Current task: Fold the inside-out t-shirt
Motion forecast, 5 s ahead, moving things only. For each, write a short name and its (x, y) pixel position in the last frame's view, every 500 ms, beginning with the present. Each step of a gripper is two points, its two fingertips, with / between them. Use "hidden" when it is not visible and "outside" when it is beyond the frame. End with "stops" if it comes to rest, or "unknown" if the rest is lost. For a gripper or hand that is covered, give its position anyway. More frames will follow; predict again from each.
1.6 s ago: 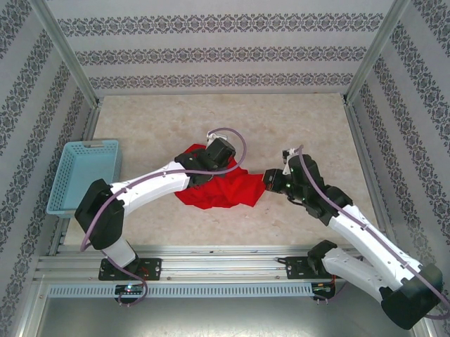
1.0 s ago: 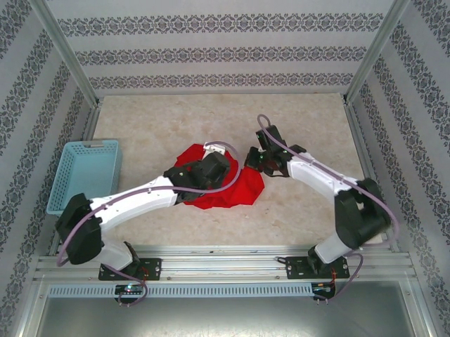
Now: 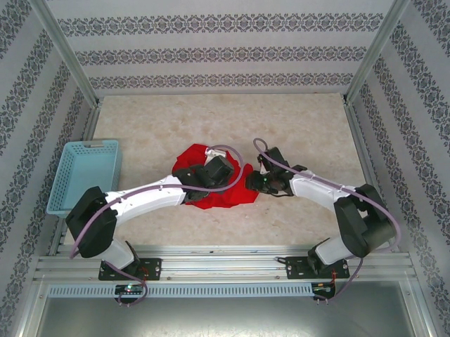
red t-shirt: (214, 178) (215, 179) (216, 180) (216, 181) (216, 180) (216, 180) (219, 181) (229, 183) (228, 183) (214, 173) (217, 190)
robot's left gripper: (208, 174)/(222, 178) (208, 176)/(223, 180) (204, 180)/(218, 183) (205, 178)/(219, 182) (204, 178)/(219, 181) (201, 178)/(216, 182) (198, 175)/(214, 178) (174, 163)/(196, 164) (196, 176)/(198, 177) (169, 128)/(169, 128) (233, 169)/(239, 171)
robot's right gripper: (248, 184)/(255, 186) (252, 196)/(254, 196) (272, 188)/(272, 188) (273, 201)/(285, 203) (272, 208)/(282, 211) (266, 185)/(267, 185) (270, 182)/(270, 182) (304, 197)/(305, 197) (296, 189)/(296, 189) (269, 161)/(270, 161) (292, 168)/(297, 170)

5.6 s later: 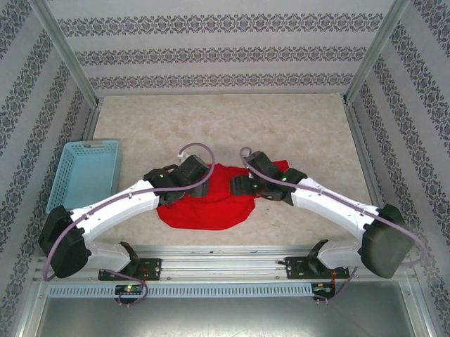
red t-shirt: (215, 194) (216, 194) (221, 187) (220, 183) (221, 182) (223, 182) (224, 182) stops
robot's left gripper: (184, 181)/(204, 184) (183, 192)/(198, 194) (197, 179)/(197, 179) (191, 180)/(200, 178) (196, 181)/(219, 189) (204, 171)/(215, 174) (214, 172)/(215, 172) (216, 164)/(216, 164) (218, 162)/(218, 162) (220, 163)/(220, 163) (210, 156)/(218, 156)
robot's right gripper: (236, 185)/(255, 183) (231, 197)/(250, 198) (251, 184)/(251, 184) (254, 153)/(254, 153) (239, 160)/(239, 160) (248, 169)/(248, 169) (264, 168)/(265, 168) (241, 169)/(253, 171) (223, 178)/(234, 180) (225, 170)/(228, 171) (231, 161)/(232, 162)

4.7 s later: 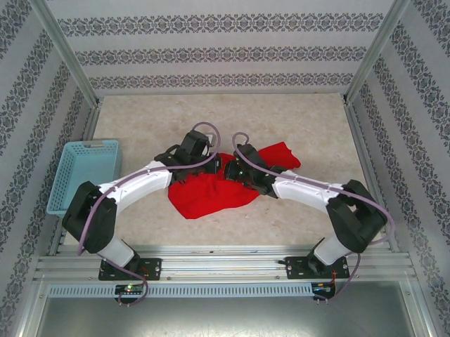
red t-shirt: (225, 180) (224, 178) (227, 179) (229, 180) (233, 180) stops
robot's left gripper: (218, 162)/(219, 162) (201, 159)/(215, 160) (205, 180)/(220, 181) (202, 187)/(210, 186) (217, 186)/(218, 186) (223, 187)/(223, 187) (224, 189)/(225, 189) (225, 188)/(226, 188) (216, 185)/(219, 185) (213, 180)/(220, 181) (214, 188)/(220, 189)
robot's right gripper: (227, 169)/(227, 169) (236, 167)/(236, 167) (235, 168)/(235, 168) (247, 176)/(247, 176) (256, 184)/(265, 187) (241, 190)/(251, 190) (234, 182)/(244, 182) (235, 181)/(244, 180) (238, 171)/(239, 171) (250, 176)/(250, 176) (248, 175)/(257, 173)

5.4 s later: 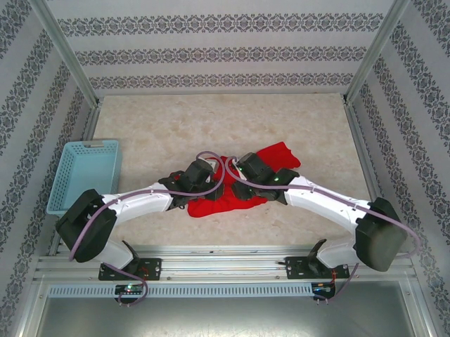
red t-shirt: (234, 180) (234, 180) (234, 180) (234, 180) (235, 180) (235, 180) (229, 180) (225, 179) (222, 178) stops
robot's left gripper: (215, 187)/(221, 188) (215, 187)/(222, 188) (216, 187)/(223, 188) (214, 186)/(222, 187) (211, 181)/(220, 181) (200, 185)/(204, 185) (188, 183)/(189, 183) (181, 183)/(181, 183) (201, 175)/(210, 176) (230, 201)/(244, 209) (235, 194)/(241, 198)
robot's right gripper: (236, 188)/(244, 185) (234, 189)/(243, 184) (235, 184)/(245, 180) (238, 181)/(239, 181) (236, 187)/(237, 187) (250, 186)/(251, 186) (257, 194)/(258, 194) (267, 193)/(267, 193) (268, 204)/(268, 204) stops

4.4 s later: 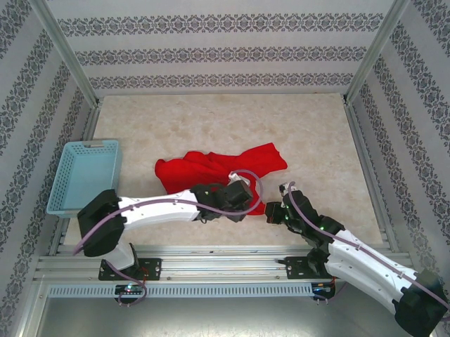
robot's left gripper: (229, 200)/(242, 207) (234, 195)/(243, 201) (238, 191)/(238, 191) (250, 189)/(251, 190) (252, 188)/(252, 188) (248, 184)/(248, 184) (240, 187)/(251, 194) (240, 194)/(247, 198) (231, 186)/(231, 186) (196, 175)/(196, 175) (160, 174)/(160, 174)
robot's right gripper: (266, 206)/(266, 206) (266, 206)/(266, 206) (267, 206)/(270, 206) (257, 202)/(265, 203) (255, 201)/(264, 204) (259, 197)/(259, 197) (262, 196)/(262, 196) (261, 196)/(262, 196) (272, 189)/(273, 189) (257, 178)/(274, 182) (259, 167)/(276, 174)

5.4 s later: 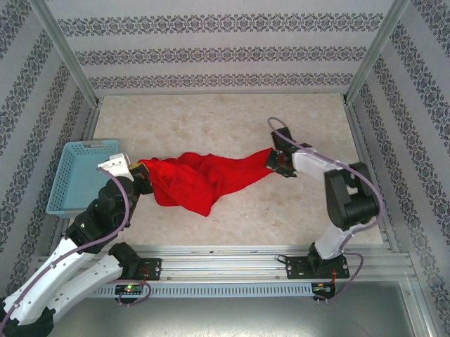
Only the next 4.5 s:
red t-shirt: (202, 178) (218, 180) (230, 182) (230, 182) (230, 183) (231, 181) (230, 181) (227, 183) (226, 182) (217, 177)
robot's left gripper: (142, 164)/(142, 164) (136, 160)/(136, 160) (137, 172)/(152, 167) (193, 187)/(212, 194) (196, 192)/(212, 200) (193, 187)/(193, 187) (168, 167)/(168, 167) (180, 140)/(180, 140) (178, 142)/(178, 142) (172, 126)/(172, 126)
robot's right gripper: (275, 166)/(275, 167) (325, 174)/(326, 174) (329, 181)/(332, 184) (296, 175)/(311, 182) (269, 184)/(284, 191) (288, 181)/(289, 181) (308, 164)/(308, 164) (292, 140)/(300, 144) (227, 202)/(242, 193) (214, 196)/(228, 185)

